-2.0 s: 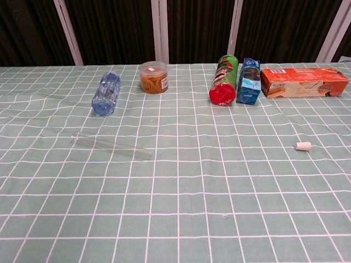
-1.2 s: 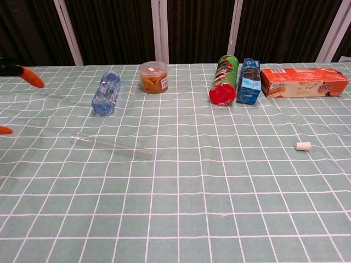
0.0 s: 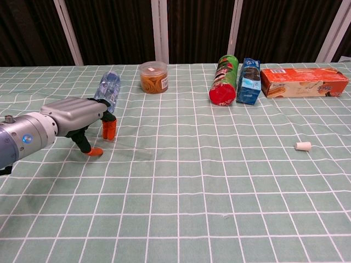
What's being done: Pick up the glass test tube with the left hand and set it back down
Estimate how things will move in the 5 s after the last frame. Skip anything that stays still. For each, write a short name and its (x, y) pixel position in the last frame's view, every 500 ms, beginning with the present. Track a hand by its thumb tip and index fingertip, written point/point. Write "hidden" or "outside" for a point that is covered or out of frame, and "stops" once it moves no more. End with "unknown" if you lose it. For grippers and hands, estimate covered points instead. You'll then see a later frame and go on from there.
clear glass test tube: (111, 146) (110, 147) (124, 125) (125, 88) (124, 64) (119, 58) (116, 60) (114, 59) (112, 58) stops
left robot hand: (103, 152)/(111, 140) (102, 152)/(107, 143) (113, 130)/(115, 120) (112, 97)/(113, 86) (110, 76)/(111, 64) (105, 71)/(106, 59) (102, 72)/(103, 60) (101, 71)/(101, 59) (98, 70)/(99, 59) stops
right robot hand: outside outside outside outside (344, 123)/(331, 100) (314, 145)/(304, 125) (310, 150)/(303, 134) (307, 153)/(302, 137) (305, 152)/(302, 139) (306, 152)/(304, 141) (304, 152)/(305, 142)

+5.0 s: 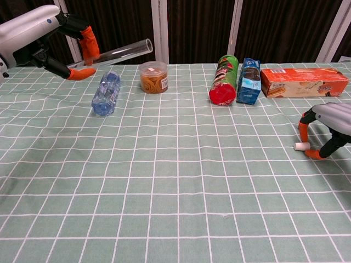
clear glass test tube: (110, 58) (97, 62) (125, 68) (141, 71) (140, 68) (147, 70) (158, 73) (165, 75) (173, 74) (177, 76) (178, 77)
small white stopper: (302, 146) (302, 141) (308, 99) (308, 67) (280, 38) (264, 36) (239, 37) (230, 37) (230, 40) (228, 43) (227, 46)
left robot hand: (96, 70)/(97, 59) (86, 72)/(87, 60) (117, 79)/(116, 67) (134, 82)/(133, 71) (134, 78)/(132, 69) (143, 80)/(140, 72) (154, 83)/(151, 74) (161, 85)/(157, 77) (169, 85)/(166, 77) (174, 86)/(169, 78) (176, 88)/(171, 80)
right robot hand: (304, 152)/(305, 142) (304, 146)/(304, 136) (311, 106)/(311, 94) (311, 75)/(312, 61) (284, 45)/(283, 31) (268, 43)/(266, 29) (243, 43)/(241, 31) (235, 42)/(231, 30) (235, 45)/(231, 33) (233, 49)/(229, 36) (232, 51)/(229, 39)

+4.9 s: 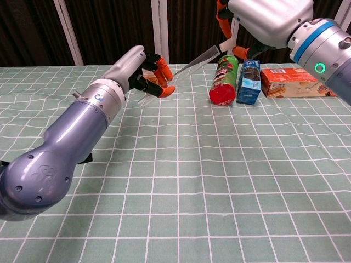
clear glass test tube: (178, 77) (179, 78) (181, 78) (181, 75) (178, 72) (173, 71) (162, 91) (157, 117) (161, 134) (160, 139) (155, 144)
small white stopper: (228, 45) (226, 48) (224, 51) (223, 45) (225, 65) (220, 72) (209, 95) (203, 124) (207, 141) (204, 148) (201, 146)
left robot hand: (175, 88)/(171, 80) (177, 88)/(172, 80) (179, 87)/(175, 80) (180, 84)/(176, 76) (178, 78)/(174, 68) (171, 77)/(168, 66) (158, 96)/(157, 86) (153, 122)/(152, 112) (158, 139)/(157, 129) (155, 143)/(155, 134) (142, 139)/(144, 125)
right robot hand: (233, 50)/(229, 38) (230, 53)/(227, 41) (229, 55)/(225, 44) (227, 50)/(216, 36) (232, 46)/(209, 14) (247, 43)/(224, 7) (267, 27)/(248, 1) (276, 8)/(261, 0) (283, 3)/(269, 0) (287, 6)/(272, 0) (286, 9)/(274, 0)

